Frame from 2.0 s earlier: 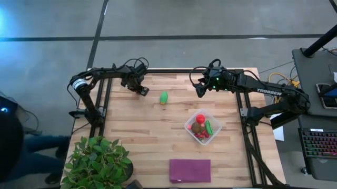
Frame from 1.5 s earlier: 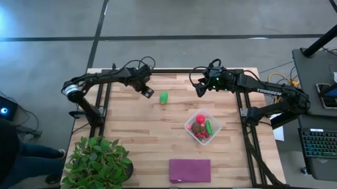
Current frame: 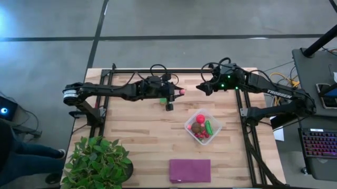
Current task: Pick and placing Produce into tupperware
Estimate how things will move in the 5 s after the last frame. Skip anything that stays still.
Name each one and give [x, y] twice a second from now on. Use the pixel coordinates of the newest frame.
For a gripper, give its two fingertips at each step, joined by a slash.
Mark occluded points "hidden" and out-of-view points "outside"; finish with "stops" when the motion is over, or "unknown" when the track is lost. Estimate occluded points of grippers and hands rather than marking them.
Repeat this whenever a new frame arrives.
small pink round fruit: [182, 92] [185, 87] [185, 85] [186, 84] [188, 83] [190, 82] [192, 83] [192, 84] hidden hidden hidden
robot's left gripper: [182, 88]/[183, 92] [184, 81]/[185, 85] [186, 79]/[186, 84] [186, 81]/[186, 85] [188, 77]/[188, 82] [190, 77]/[191, 82] [192, 78]/[192, 82] [192, 79]/[193, 83] [192, 82]/[193, 86] stops
robot's right gripper: [196, 87]/[200, 85] [191, 83]/[194, 83] [188, 84]/[190, 84] [189, 84]/[191, 84] [190, 85]/[191, 85] stops

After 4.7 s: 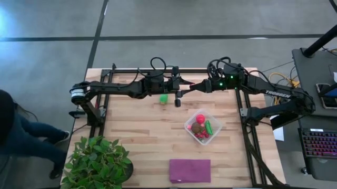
robot's left gripper: [193, 82]/[193, 86] [192, 81]/[193, 86] [192, 80]/[193, 87] [187, 80]/[188, 87] [174, 81]/[176, 87] [163, 84]/[166, 90] [155, 85]/[159, 88] [158, 96]/[162, 99] [161, 94]/[166, 96] stops
robot's right gripper: [190, 87]/[192, 86] [191, 87]/[192, 87] [191, 87]/[192, 86] [192, 91]/[193, 90] [206, 122]/[209, 121] [202, 131]/[207, 128] [198, 120]/[208, 117] [205, 110]/[216, 109] [213, 108]/[223, 103] [216, 104]/[226, 99] [216, 104]/[226, 99]

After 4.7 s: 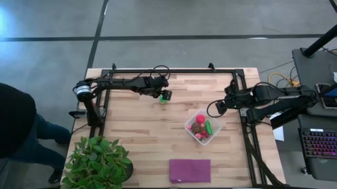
green toy corn: [164, 98] [164, 98] [164, 98] [168, 99] [186, 103] [198, 112] [201, 122] [206, 135] stops
robot's left gripper: [160, 93]/[167, 95] [160, 96]/[167, 98] [160, 97]/[168, 100] [162, 97]/[167, 99] [184, 97]/[187, 101] [196, 110]/[198, 114] [200, 122]/[201, 126] [199, 120]/[202, 126] [198, 111]/[201, 115] [188, 95]/[188, 101] [163, 103]/[159, 112]
robot's right gripper: [216, 104]/[226, 99] [216, 104]/[226, 99] [216, 103]/[226, 98] [217, 103]/[226, 97] [217, 103]/[227, 97] [221, 101]/[231, 96] [222, 101]/[232, 96] [222, 102]/[232, 97] [222, 102]/[232, 96] [222, 96]/[230, 88] [212, 100]/[214, 89]

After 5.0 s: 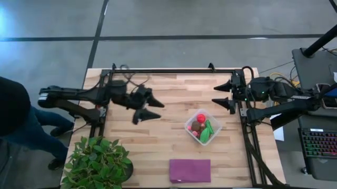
robot's left gripper: [163, 103]/[159, 112] [138, 107]/[131, 116] [128, 112]/[120, 119] [129, 114]/[123, 122] [130, 117]/[124, 125] [132, 118]/[126, 126] stops
robot's right gripper: [212, 100]/[214, 89] [214, 101]/[213, 91] [225, 93]/[227, 87] [234, 105]/[230, 93] [225, 112]/[221, 100] [223, 121]/[217, 110] [220, 124]/[214, 114] [218, 124]/[212, 114] stops

